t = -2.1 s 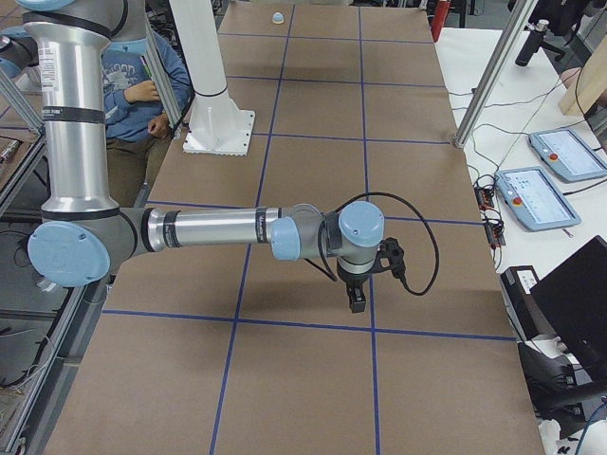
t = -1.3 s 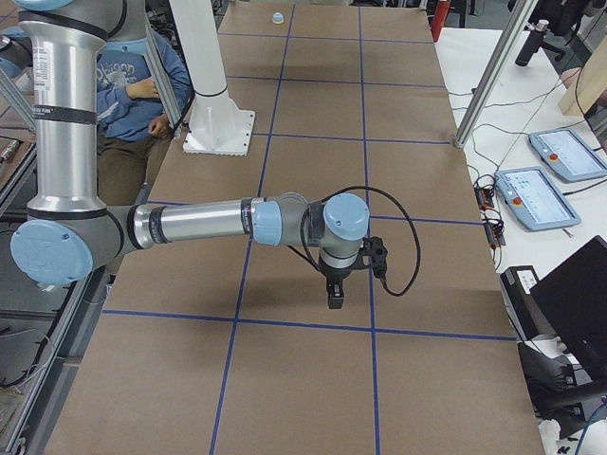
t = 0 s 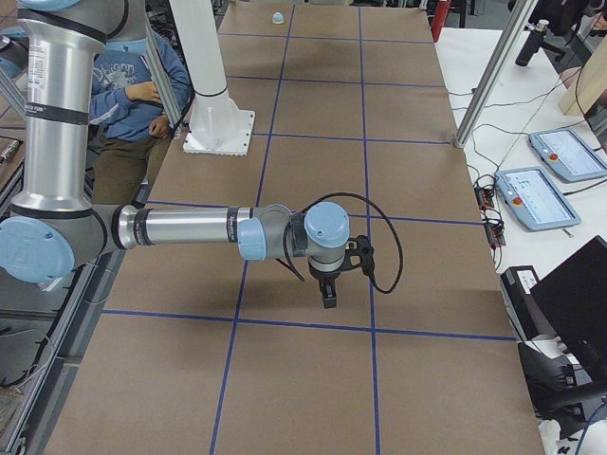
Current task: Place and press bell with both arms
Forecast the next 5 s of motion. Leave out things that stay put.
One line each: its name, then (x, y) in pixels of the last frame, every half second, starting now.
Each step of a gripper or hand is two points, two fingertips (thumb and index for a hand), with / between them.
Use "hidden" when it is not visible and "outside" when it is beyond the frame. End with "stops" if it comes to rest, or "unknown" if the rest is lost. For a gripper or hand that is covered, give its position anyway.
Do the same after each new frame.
hand on the left: (154, 83)/(160, 90) (154, 85)/(161, 91) (154, 86)/(161, 92) (154, 87)/(161, 93) (154, 86)/(161, 93) (153, 84)/(160, 90) (152, 81)/(159, 88) (150, 76)/(157, 83) stops
robot's left gripper: (314, 7)/(314, 13) (296, 12)/(297, 18) (287, 16)/(289, 22) (285, 21)/(289, 26) (283, 23)/(288, 28) (282, 24)/(288, 28) stops

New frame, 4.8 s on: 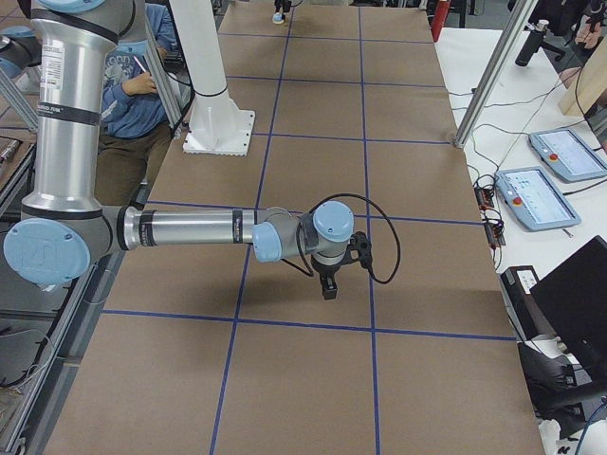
small blue and white bell: (278, 18) (279, 18) (280, 19) (284, 18) (296, 22) (313, 30) (329, 37) (336, 52) (331, 75) (329, 97) (328, 117)
hand on the left: (148, 73)/(156, 80) (148, 74)/(156, 80) (149, 75)/(156, 81) (149, 74)/(156, 81) (148, 74)/(156, 83) (147, 75)/(155, 86) (147, 76)/(153, 90) (145, 73)/(150, 87) (142, 65)/(145, 76) (140, 61)/(143, 70) (138, 59)/(142, 66)
hand on the right: outside outside outside outside outside outside outside (155, 107)/(153, 118) (156, 117)/(154, 128) stops
robot's left gripper: (284, 28)/(289, 31) (284, 28)/(289, 31) (285, 29)/(289, 32) (289, 29)/(293, 31) (298, 26)/(302, 28) (316, 27)/(319, 29) (335, 39)/(338, 41) (342, 57)/(346, 60) (335, 80)/(338, 85) (332, 104)/(333, 110) (332, 123)/(333, 131)

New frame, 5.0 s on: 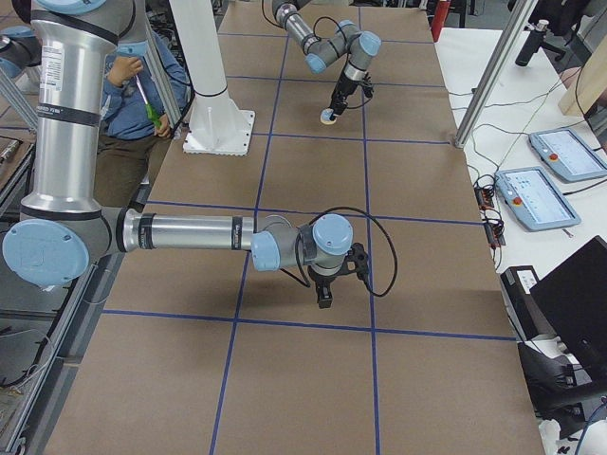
small blue and white bell: (328, 117) (328, 123) (328, 129) (327, 136) stops
hand on the left: (138, 59)/(142, 66) outside outside outside outside outside outside outside (78, 37)/(69, 27) stops
robot's left gripper: (332, 122)/(333, 129) (332, 130)/(334, 138) (330, 133)/(331, 141) (329, 133)/(331, 142) (333, 128)/(334, 138) (339, 99)/(341, 107) (339, 69)/(338, 75) (340, 54)/(338, 60) stops
robot's right gripper: (316, 270)/(321, 300) (316, 270)/(321, 300) (316, 270)/(321, 300) (316, 270)/(321, 300) (318, 267)/(323, 297) (338, 237)/(341, 265) (350, 171)/(350, 193) (328, 130)/(325, 144) (326, 128)/(326, 128) stops

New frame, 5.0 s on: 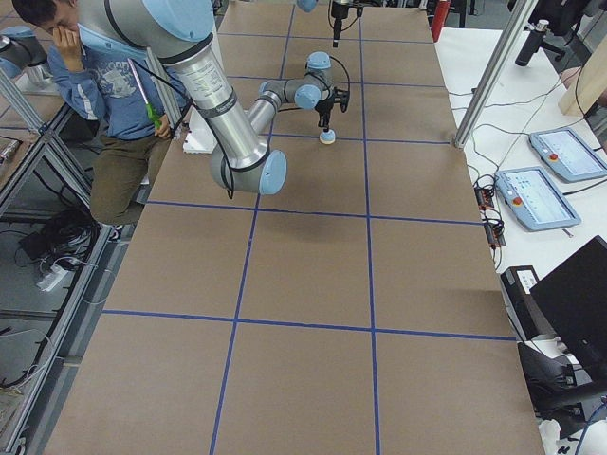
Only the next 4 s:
robot's left gripper: (340, 49)/(339, 56) (340, 49)/(339, 55) (341, 47)/(339, 53) (342, 35)/(338, 41) (336, 20)/(331, 27) (330, 9)/(325, 16) (328, 3)/(326, 10) stops
robot's right gripper: (326, 131)/(326, 131) (328, 126)/(328, 126) (332, 132)/(332, 132) (341, 179)/(341, 179) (338, 244)/(339, 259) (324, 274)/(328, 306) (323, 273)/(328, 305) (325, 267)/(330, 299) (325, 265)/(331, 296)

